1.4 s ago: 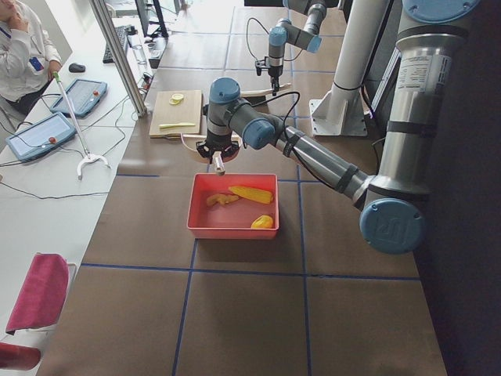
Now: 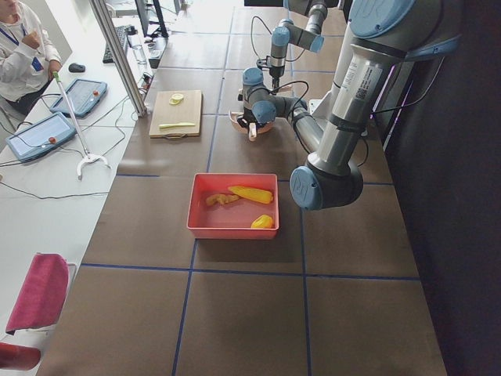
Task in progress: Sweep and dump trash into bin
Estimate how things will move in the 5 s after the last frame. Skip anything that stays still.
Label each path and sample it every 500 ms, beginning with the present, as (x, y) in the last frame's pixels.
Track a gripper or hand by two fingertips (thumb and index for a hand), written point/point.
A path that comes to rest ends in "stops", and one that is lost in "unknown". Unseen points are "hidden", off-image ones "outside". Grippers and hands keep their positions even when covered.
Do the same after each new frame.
hand brush with black bristles: (261, 96) (261, 96) (261, 96) (261, 96) (261, 96) (261, 96) (261, 96) (261, 96) (260, 94) (257, 87) (252, 68)
human hand on the left: (34, 33)/(38, 38) (51, 61)/(55, 64) outside outside outside outside outside outside outside outside outside
robot's left gripper: (249, 132)/(256, 132) (249, 137)/(256, 137) (247, 136)/(256, 136) (240, 125)/(259, 128) (234, 127)/(254, 128) (212, 150)/(234, 151) (183, 209)/(207, 202) (186, 291)/(206, 267) (219, 299)/(228, 269) stops
robot's right gripper: (275, 98)/(275, 95) (276, 99)/(276, 96) (277, 99)/(276, 96) (277, 99)/(277, 96) (277, 99)/(277, 96) (277, 99)/(277, 96) (277, 99)/(277, 96) (277, 99)/(277, 96) (277, 99)/(277, 96) (271, 94)/(271, 92) (267, 75)/(267, 73)

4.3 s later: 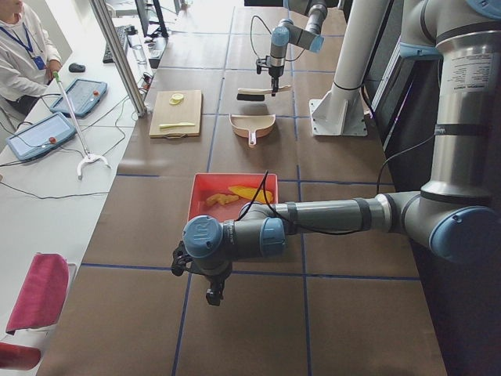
hand brush with black bristles: (259, 93) (254, 75) (252, 59) (255, 49) (259, 39) stops
robot's right gripper: (274, 98)/(274, 95) (268, 84)/(267, 81) (267, 63)/(267, 61) (273, 49)/(273, 46) (277, 41)/(276, 39) (277, 42)/(277, 40) (277, 43)/(276, 40) (273, 38)/(273, 31) (273, 18)/(272, 12) (274, 3)/outside (269, 2)/outside

